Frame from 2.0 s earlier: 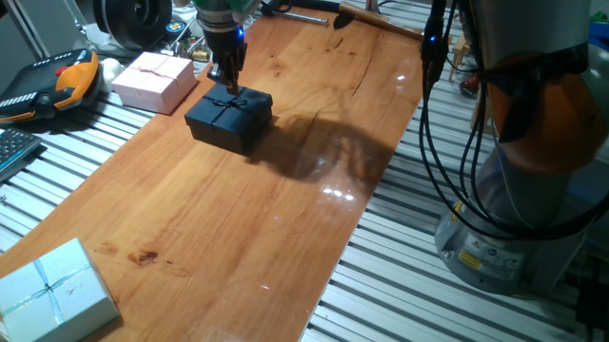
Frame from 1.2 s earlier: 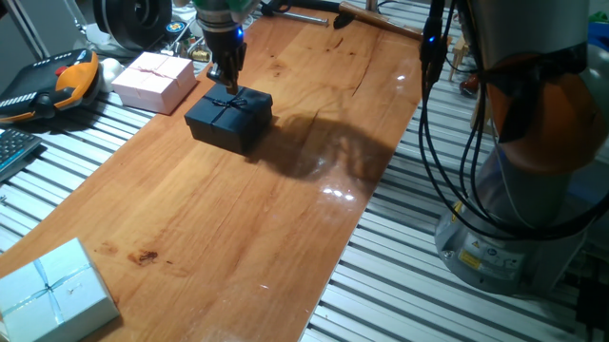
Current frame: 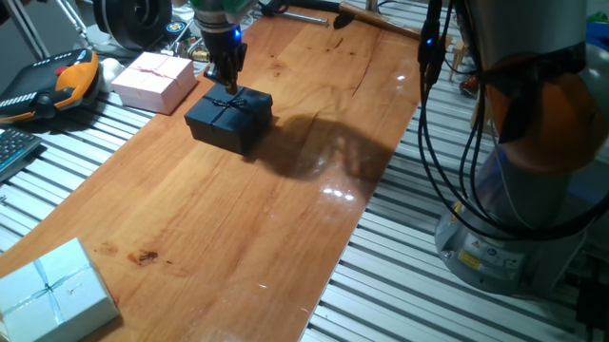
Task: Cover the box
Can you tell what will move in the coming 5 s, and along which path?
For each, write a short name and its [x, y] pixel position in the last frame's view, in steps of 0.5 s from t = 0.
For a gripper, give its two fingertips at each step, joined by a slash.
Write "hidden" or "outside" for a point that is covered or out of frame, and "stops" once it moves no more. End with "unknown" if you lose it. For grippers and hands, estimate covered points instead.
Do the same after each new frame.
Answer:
gripper: [232, 92]/[232, 92] [232, 92]/[232, 92] [233, 87]/[233, 87] [232, 84]/[232, 84] stops

